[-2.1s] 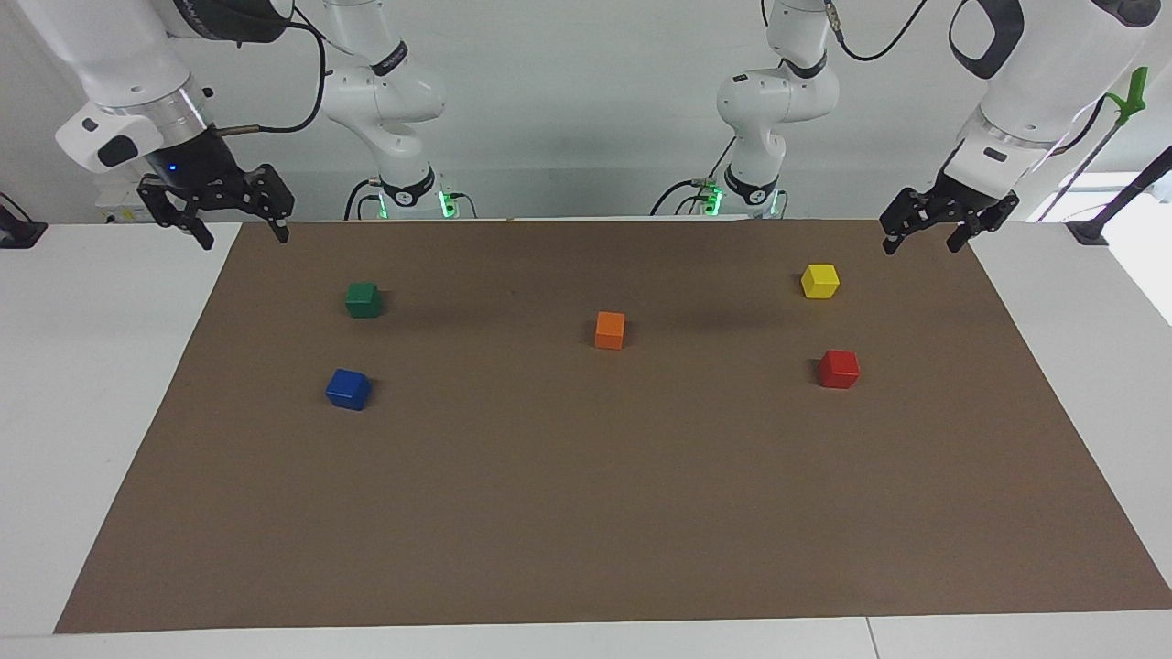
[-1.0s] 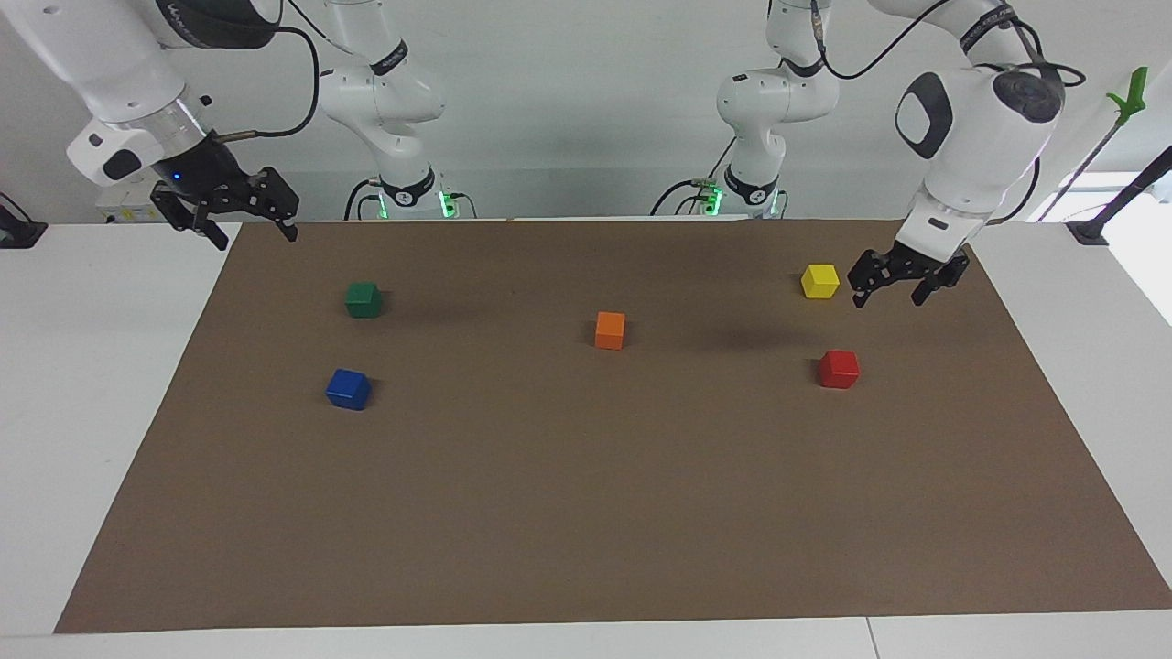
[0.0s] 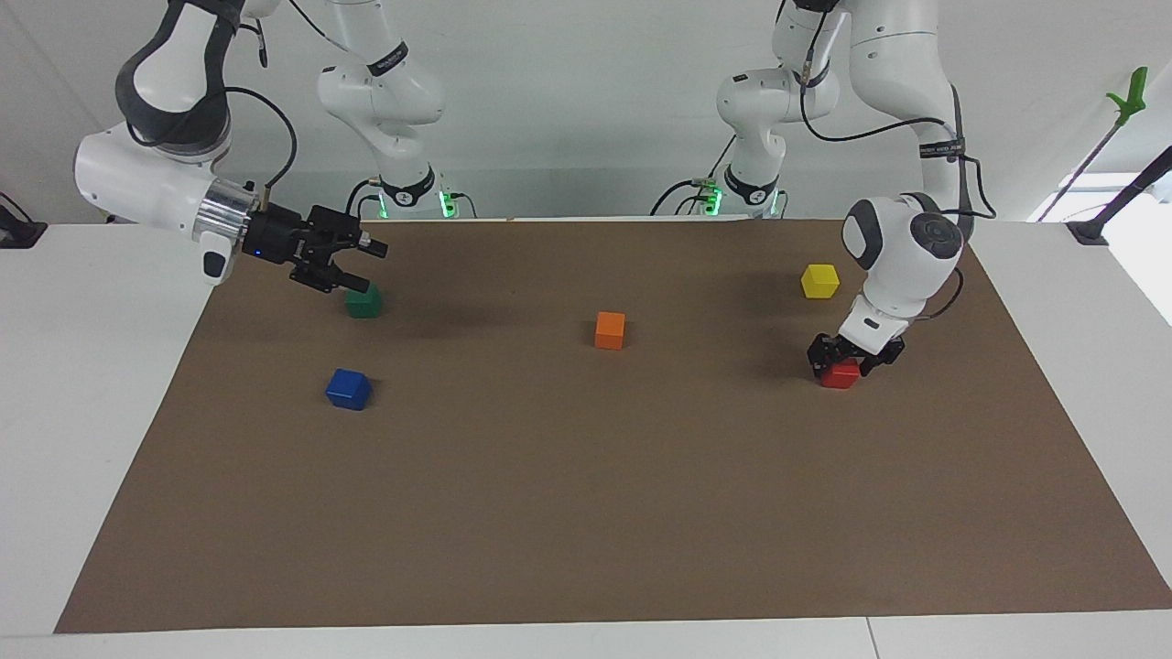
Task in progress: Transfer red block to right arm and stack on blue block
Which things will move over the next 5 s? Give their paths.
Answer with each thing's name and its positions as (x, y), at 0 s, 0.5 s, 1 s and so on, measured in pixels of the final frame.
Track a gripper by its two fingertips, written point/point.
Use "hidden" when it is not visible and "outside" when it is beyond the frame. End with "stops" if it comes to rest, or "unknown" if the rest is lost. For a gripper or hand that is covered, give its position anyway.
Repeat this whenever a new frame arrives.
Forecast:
red block: (839, 370) (840, 335) (763, 261) (648, 209) (628, 208) (620, 210) (606, 212) stops
robot's left gripper: (820, 375)/(863, 374) (831, 354)/(855, 345) (756, 263)/(774, 247) (639, 221)/(646, 196) (631, 227)/(631, 201) (625, 228)/(623, 202) (608, 230)/(605, 205) stops
robot's right gripper: (371, 286)/(388, 253) (456, 267)/(449, 226) (530, 214)/(501, 172) (548, 199)/(502, 171) (583, 200)/(535, 180) (596, 224)/(549, 206) (614, 225)/(567, 205) (620, 236)/(574, 212) (630, 231)/(587, 212) (623, 222)/(593, 209) (625, 218)/(595, 206)

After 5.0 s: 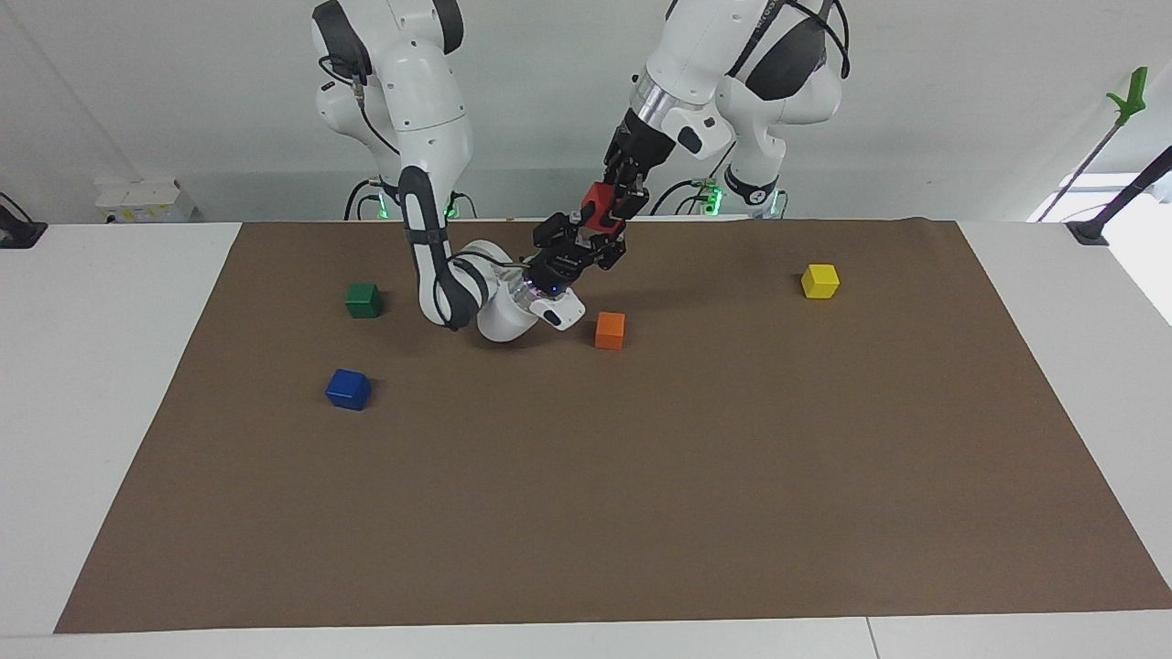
red block: (601, 207) (607, 210) (604, 226) (573, 250) (539, 280) (491, 306) (428, 332) (382, 353) (349, 364) (336, 371) (335, 377)
robot's left gripper: (605, 225)/(601, 201) (630, 224)/(620, 182) (747, 242)/(734, 202) (853, 253)/(859, 224) (891, 264)/(931, 242) (899, 274)/(950, 255) (891, 273)/(943, 255) (893, 278)/(944, 266) (883, 263)/(935, 251) stops
robot's right gripper: (625, 218)/(595, 206) (637, 207)/(609, 194) (619, 242)/(596, 227) (586, 272)/(571, 254) (548, 304)/(548, 286) (494, 321)/(511, 308) (419, 347)/(447, 337) (371, 372)/(404, 363) (330, 376)/(363, 370) (320, 380)/(352, 381) (317, 391)/(350, 393)

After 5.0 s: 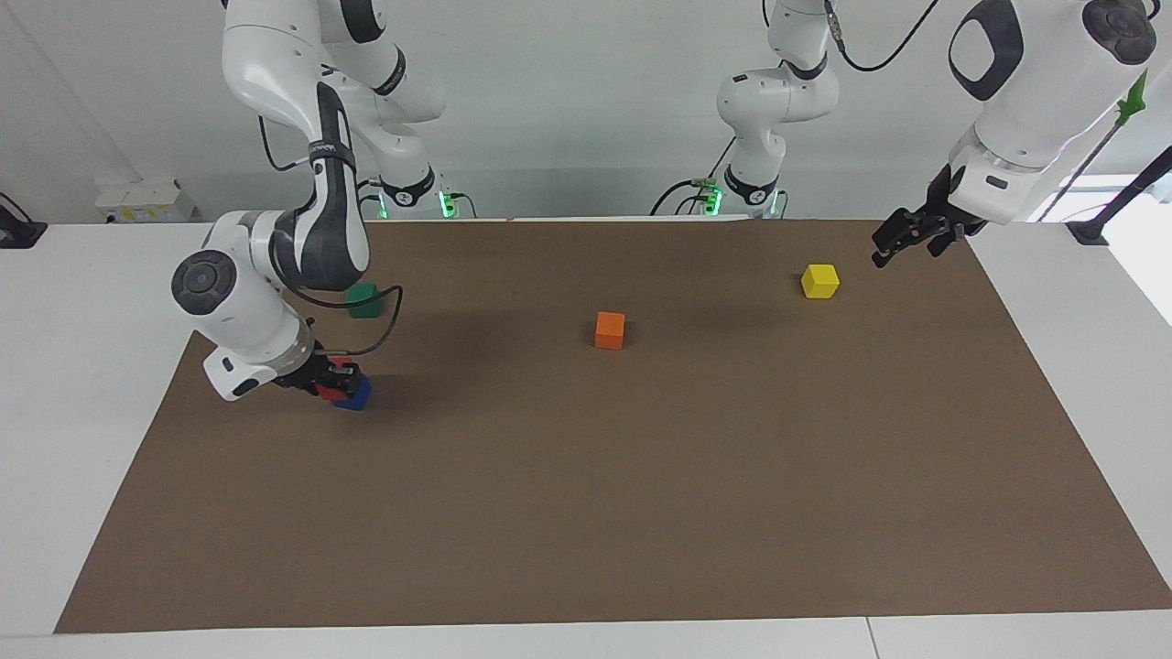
robot's right gripper: (317, 391)/(350, 393) (318, 390)/(350, 393) (320, 389)/(351, 392) (321, 388)/(352, 391) (321, 388)/(351, 391) (315, 389)/(347, 392) (310, 387)/(351, 392) (303, 387)/(354, 393) (285, 380)/(339, 386) (238, 322)/(304, 320) (227, 270)/(295, 268)

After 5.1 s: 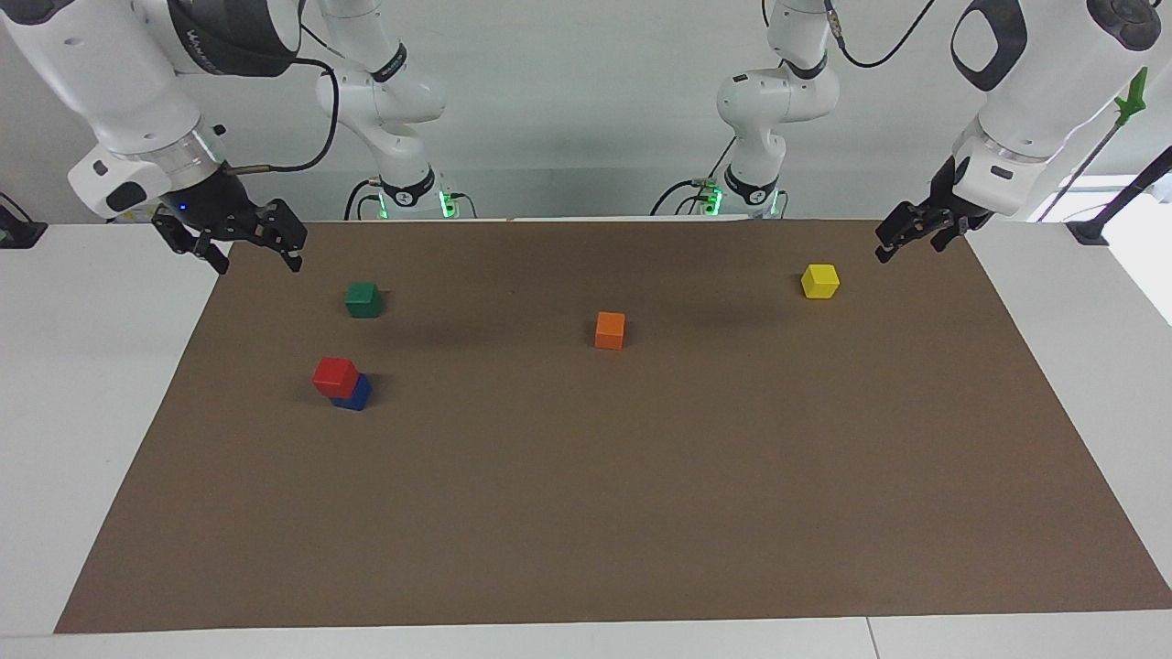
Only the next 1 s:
robot's right gripper: (226, 268)/(294, 266) (219, 237)/(288, 235) (229, 232)/(297, 229)

